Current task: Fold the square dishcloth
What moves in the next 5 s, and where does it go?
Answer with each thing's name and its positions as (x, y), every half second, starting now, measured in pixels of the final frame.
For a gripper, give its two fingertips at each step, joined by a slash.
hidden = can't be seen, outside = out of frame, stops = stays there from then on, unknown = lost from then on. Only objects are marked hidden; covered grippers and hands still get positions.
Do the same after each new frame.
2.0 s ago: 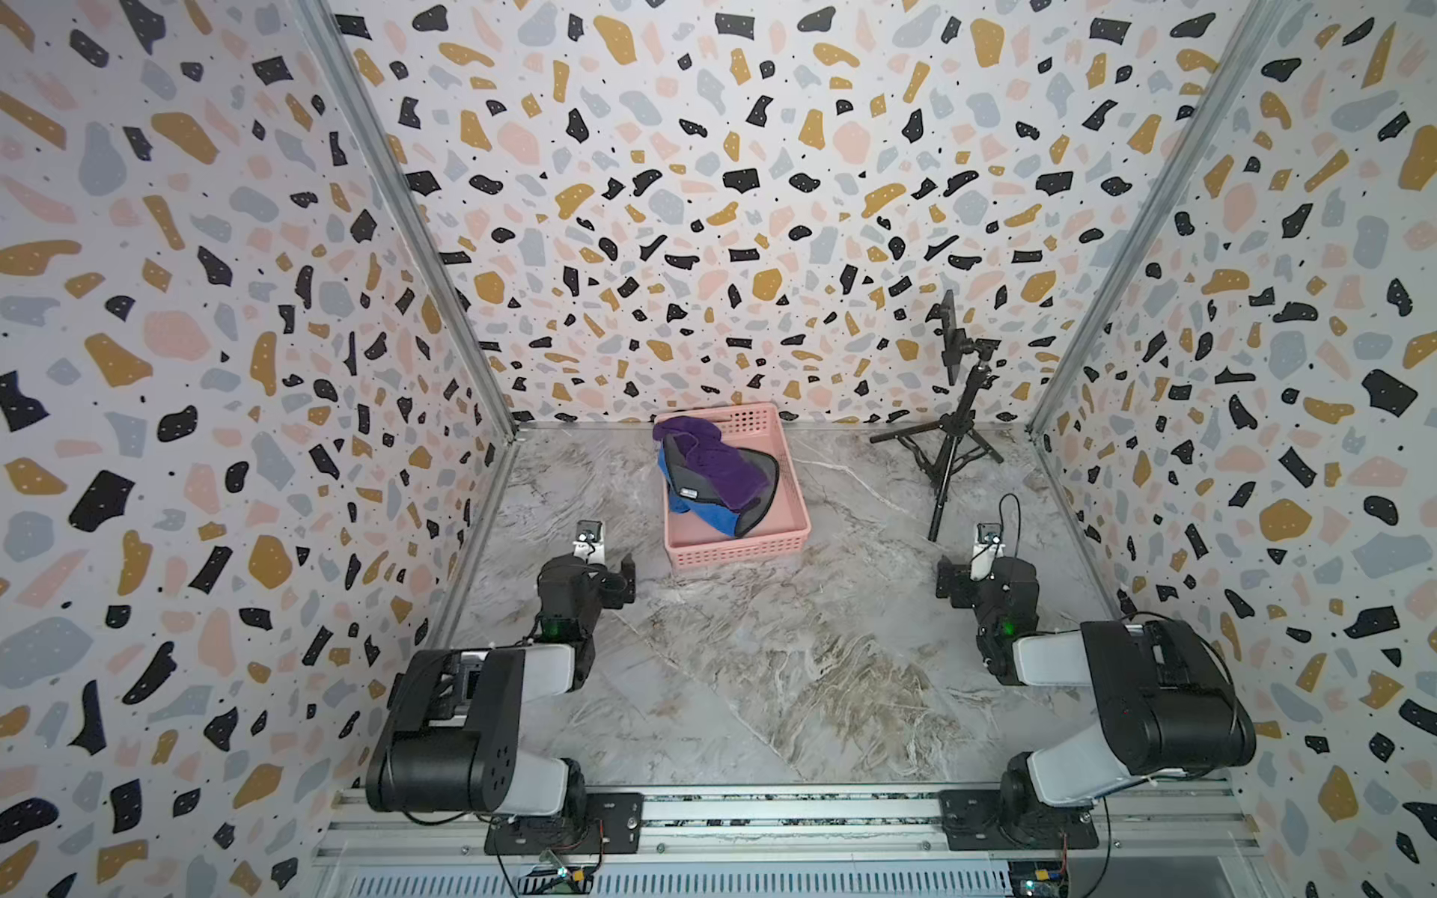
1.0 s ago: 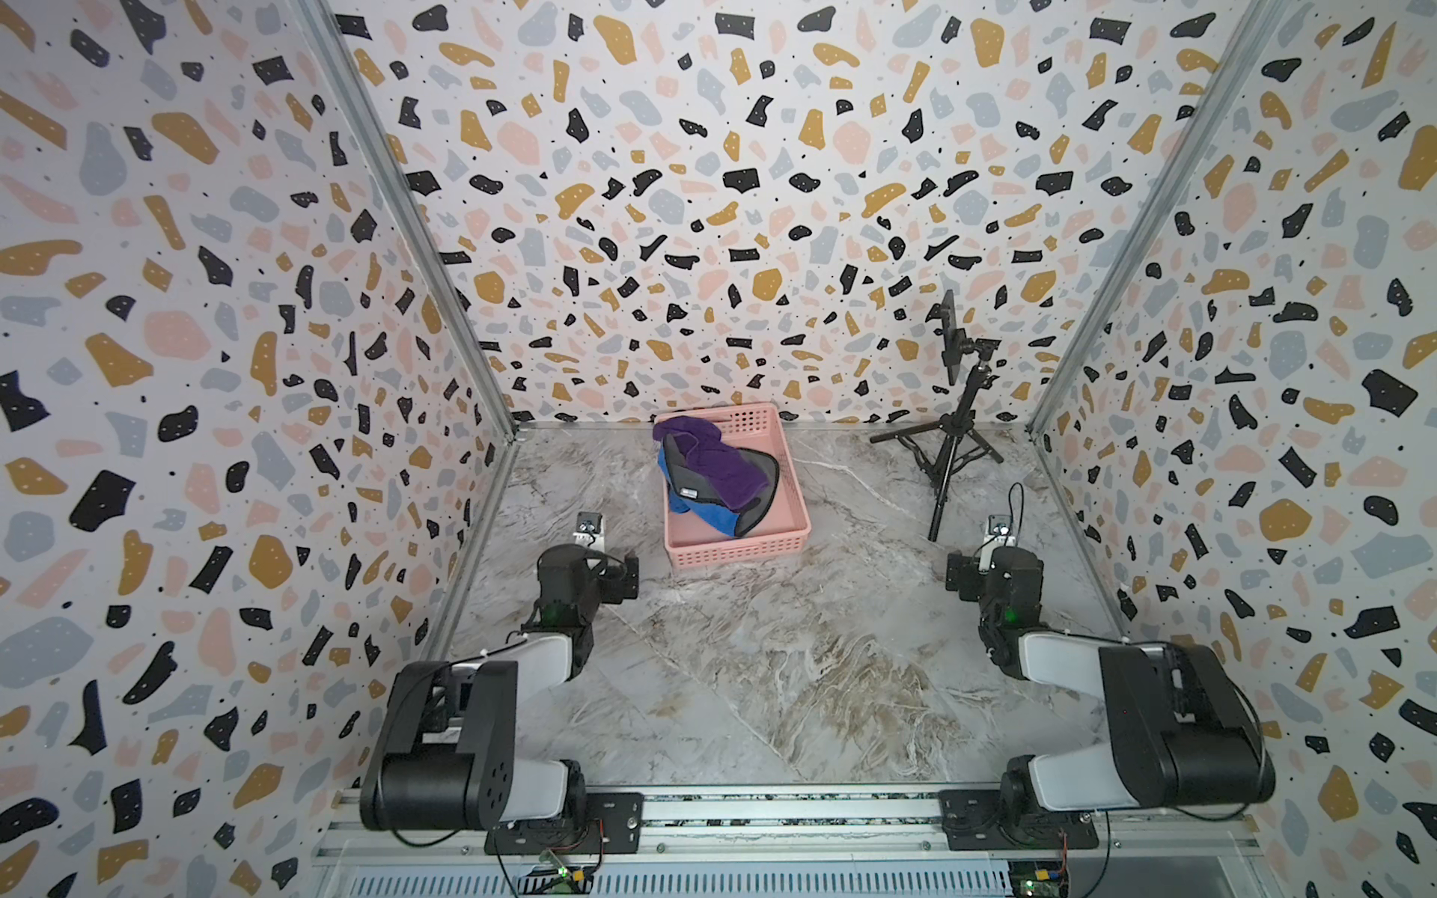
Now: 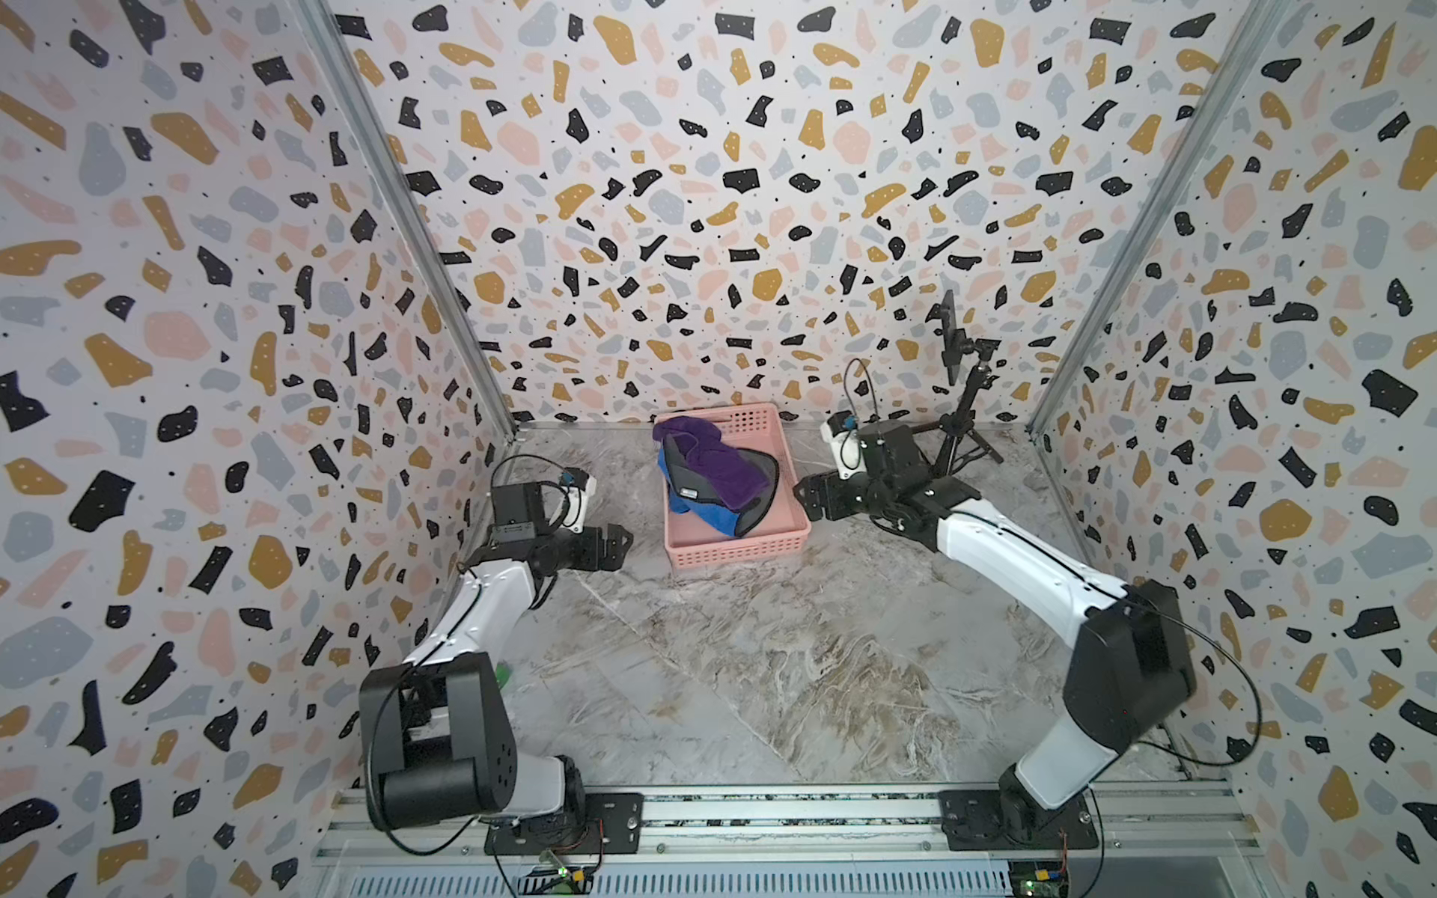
purple square dishcloth: (712, 458) (712, 458) (712, 458) (708, 449) (711, 459) (710, 495) (710, 503) (711, 503) (720, 494) (763, 458) (787, 520)
grey and blue cloth: (718, 485) (718, 485) (718, 485) (717, 480) (722, 491) (723, 535) (723, 546) stops
robot's left gripper: (584, 534)/(632, 539) (592, 539)/(636, 544) (598, 538)/(639, 544) (604, 542)/(642, 547) (612, 542)/(648, 550) (623, 546)/(650, 556) (626, 549)/(650, 558) (633, 553)/(654, 562) (643, 560)/(663, 570) (664, 534)/(688, 549) (705, 571)/(719, 611)
robot's right gripper: (792, 491)/(835, 479) (731, 526)/(764, 505) (713, 512)/(735, 498) (726, 495)/(728, 493) (729, 478)/(731, 476) (709, 538)/(728, 521) (712, 554)/(731, 537) (715, 523)/(720, 518) (722, 499)/(722, 499) (779, 390)/(780, 389) (784, 467)/(785, 466)

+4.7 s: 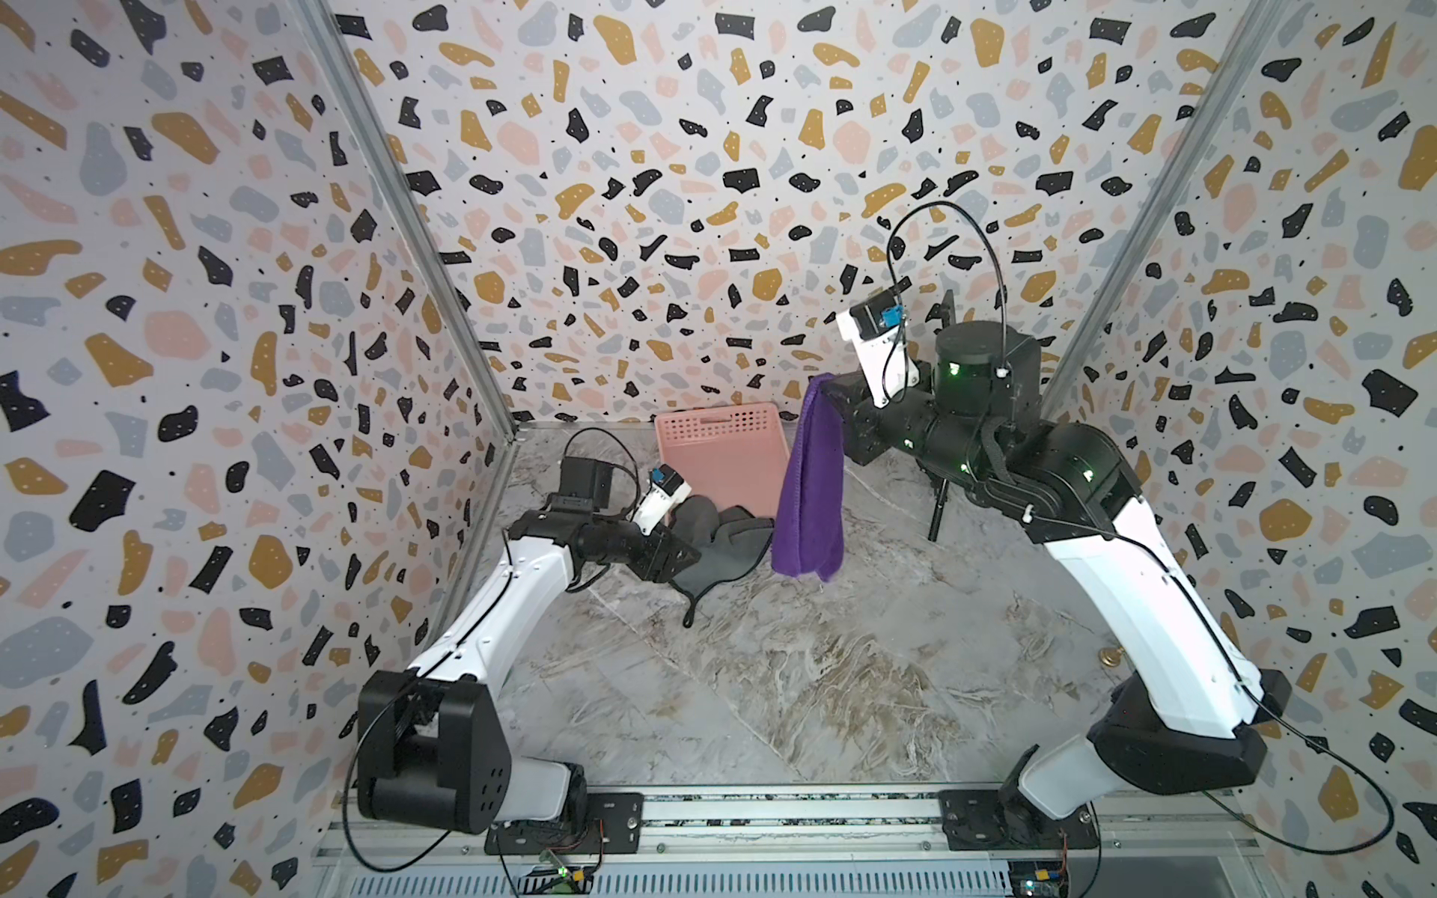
purple square dishcloth: (811, 485) (771, 544) (762, 590) (766, 592) (764, 596) (764, 614) (748, 653) (757, 683) (800, 669) (830, 643) (835, 635)
robot's left gripper: (677, 539)/(700, 558) (714, 593)/(722, 640) (713, 596)/(724, 624) (735, 604)/(744, 640) (739, 588)/(752, 618) (742, 628)/(742, 629) (709, 657)/(709, 658) (709, 696)/(709, 697) (748, 648)/(750, 666) (742, 643)/(746, 681) (771, 603)/(782, 633)
robot's right gripper: (817, 389)/(818, 388) (770, 507)/(771, 506) (764, 524)/(765, 523) (760, 529)/(761, 528) (759, 537)/(760, 536) (779, 537)/(780, 536) (832, 568)/(833, 567) (854, 616)/(855, 615) (877, 593)/(878, 592) (864, 560)/(911, 549) (859, 651)/(902, 639)

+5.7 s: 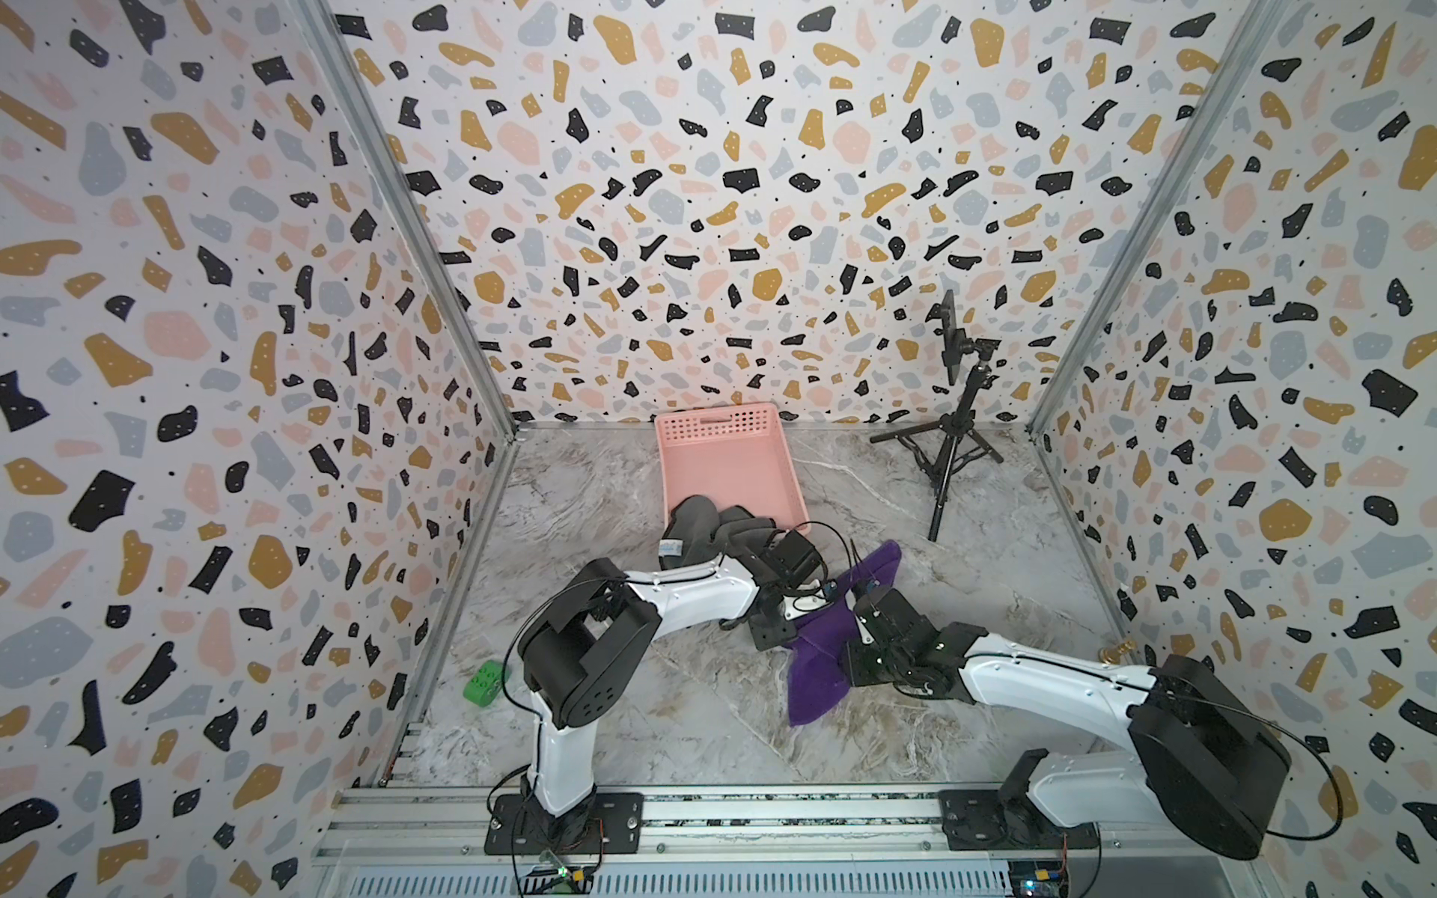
purple square dishcloth: (835, 635) (826, 635) (807, 636) (807, 639) (822, 643) (837, 648) (838, 649) (837, 649) (843, 650) (827, 648) (806, 653)
grey and blue cloth: (716, 546) (716, 546) (716, 546) (716, 546) (716, 546) (716, 546) (707, 533) (696, 523) stops
robot's left gripper: (769, 606)/(779, 638) (747, 592)/(753, 623) (732, 596)/(740, 626) (728, 603)/(737, 631) (731, 595)/(739, 623) (726, 582)/(733, 609) (713, 558)/(718, 584) (687, 552)/(693, 580) (754, 608)/(759, 638) (729, 570)/(736, 597) (710, 612)/(712, 649)
robot's right gripper: (839, 661)/(852, 659) (888, 649)/(888, 649) (815, 673)/(849, 662) (792, 666)/(807, 659) (833, 648)/(833, 648) (931, 670)/(932, 670) (947, 696)/(955, 695) (913, 688)/(951, 683) (870, 663)/(892, 664) (832, 680)/(848, 680) (860, 679)/(899, 679)

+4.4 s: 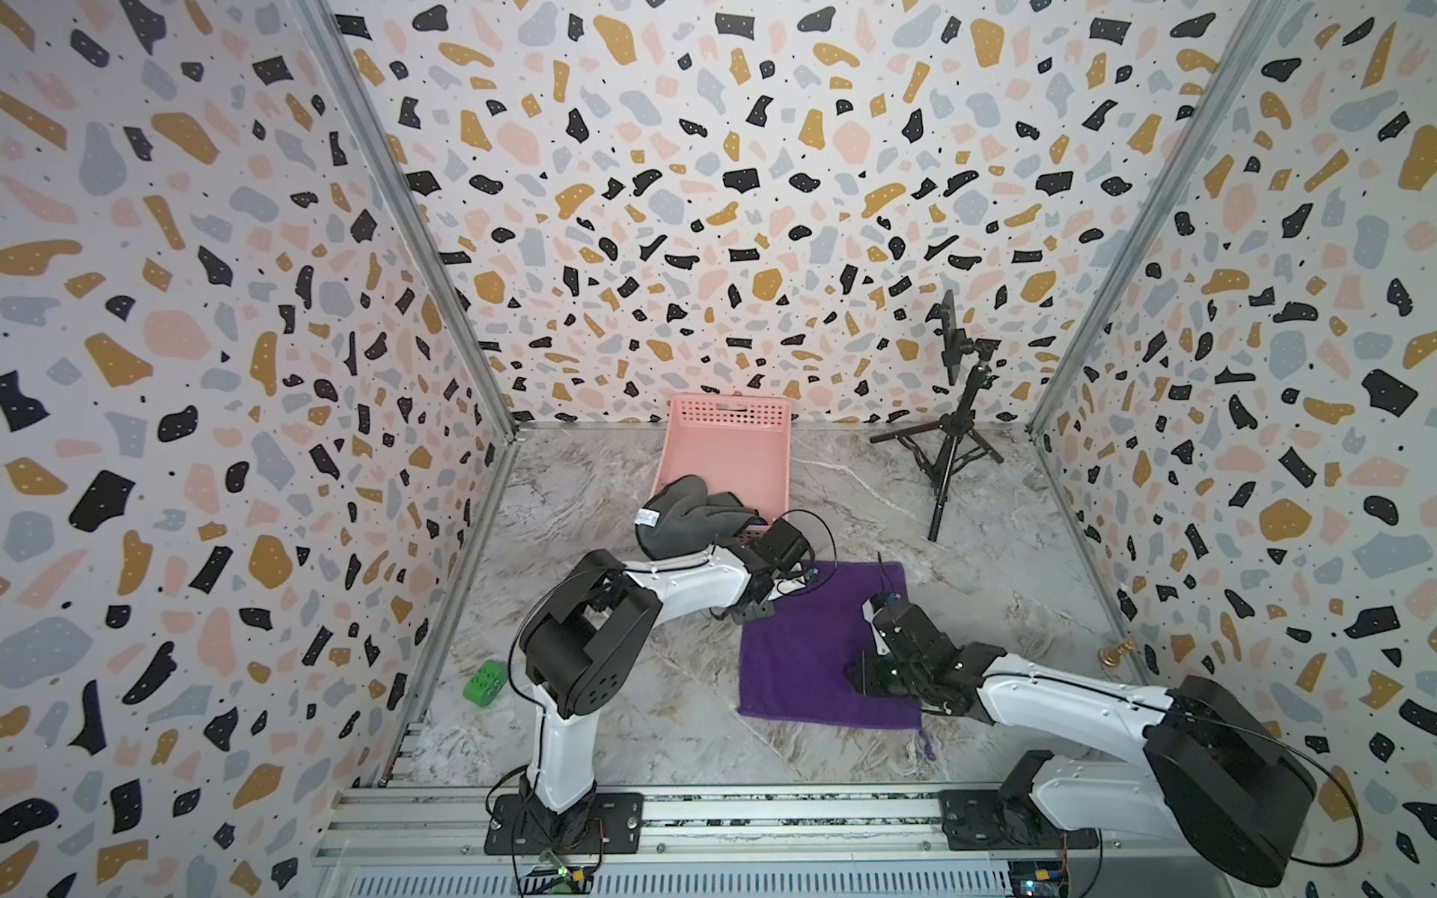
purple square dishcloth: (831, 647) (810, 652) (806, 653) (806, 653) (806, 652) (804, 658) (794, 651) (784, 641) (786, 635) stops
robot's left gripper: (740, 576)/(747, 603) (710, 588)/(715, 624) (717, 698)/(710, 738) (722, 704)/(715, 740) (710, 714)/(710, 715) (694, 717)/(694, 718) (695, 657)/(695, 657) (697, 620)/(697, 620) (707, 599)/(707, 599) (701, 558)/(713, 582) (696, 582)/(708, 608)
robot's right gripper: (844, 674)/(860, 675) (843, 675)/(878, 674) (904, 734)/(939, 734) (888, 747)/(910, 744) (905, 736)/(906, 736) (915, 741)/(916, 741) (894, 699)/(895, 698) (873, 649)/(874, 648) (875, 636)/(876, 636) (875, 618)/(910, 611) (842, 628)/(874, 621)

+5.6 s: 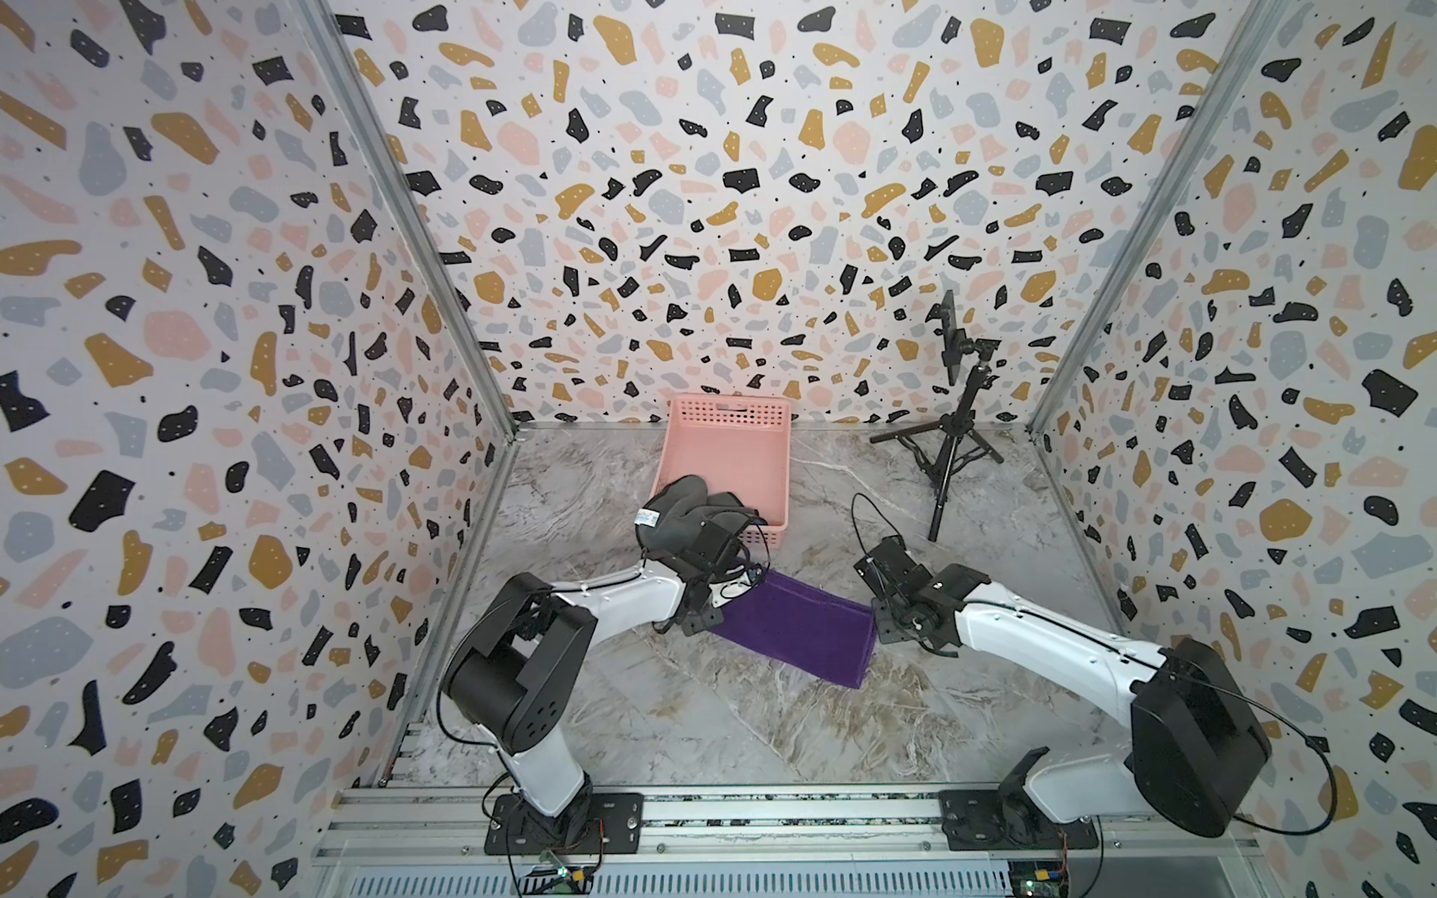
purple square dishcloth: (790, 626) (797, 633) (807, 643) (817, 653) (817, 653) (826, 639) (830, 638) (831, 638) (828, 643) (819, 657) (809, 667)
robot's left gripper: (693, 589)/(703, 616) (694, 595)/(704, 621) (725, 581)/(733, 607) (762, 551)/(769, 577) (742, 522)/(757, 554) (764, 676)/(763, 713) (802, 700)/(797, 735) (817, 696)/(812, 731) (817, 711)/(817, 712) (779, 729)/(778, 730) (749, 745)/(748, 745)
robot's right gripper: (886, 618)/(920, 613) (848, 630)/(862, 628) (853, 708)/(864, 705) (847, 699)/(870, 698) (820, 618)/(835, 621) (825, 590)/(832, 592) (835, 591)/(842, 594) (835, 591)/(842, 593) (837, 592)/(845, 595) (819, 601)/(828, 603) (804, 662)/(814, 662)

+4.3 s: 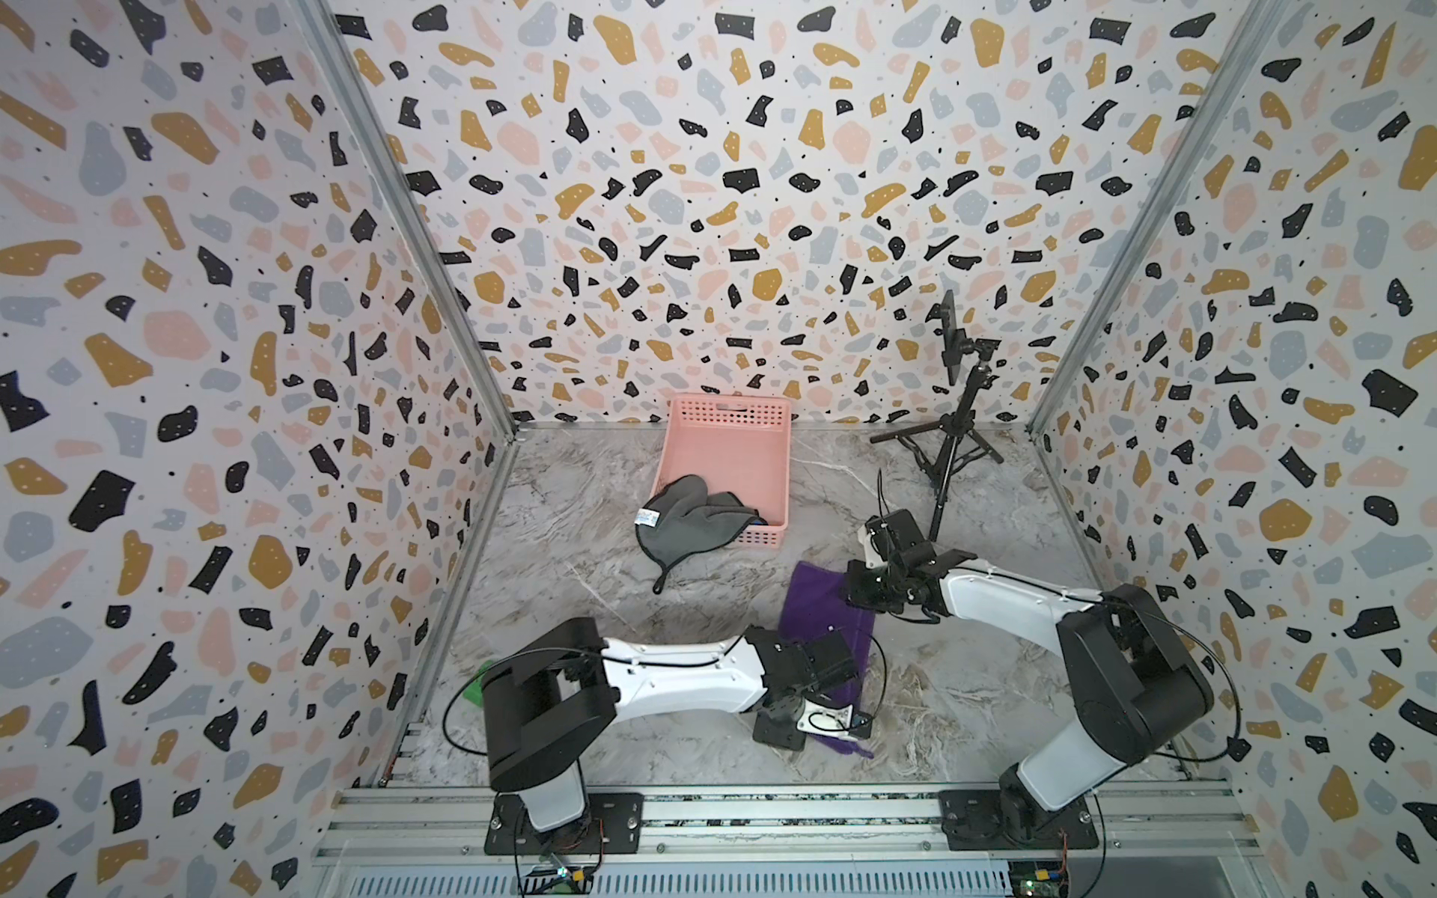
purple square dishcloth: (822, 653) (812, 664) (802, 674) (793, 685) (793, 678) (792, 677) (790, 671) stops
robot's left gripper: (793, 722)/(793, 723) (751, 748)/(750, 749) (772, 702)/(771, 703) (792, 654)/(792, 655) (794, 603)/(793, 630) (775, 608)/(776, 632) (775, 612)/(778, 626) (759, 592)/(766, 614) (751, 614)/(758, 638) (742, 651)/(744, 673) (714, 590)/(726, 620)
robot's right gripper: (836, 593)/(844, 595) (803, 653)/(812, 653) (842, 621)/(852, 623) (873, 622)/(882, 624) (874, 624)/(890, 628) (858, 633)/(866, 636) (831, 646)/(832, 647) (844, 641)/(845, 642) (811, 680)/(813, 681) (821, 690)/(824, 690) (792, 662)/(796, 662)

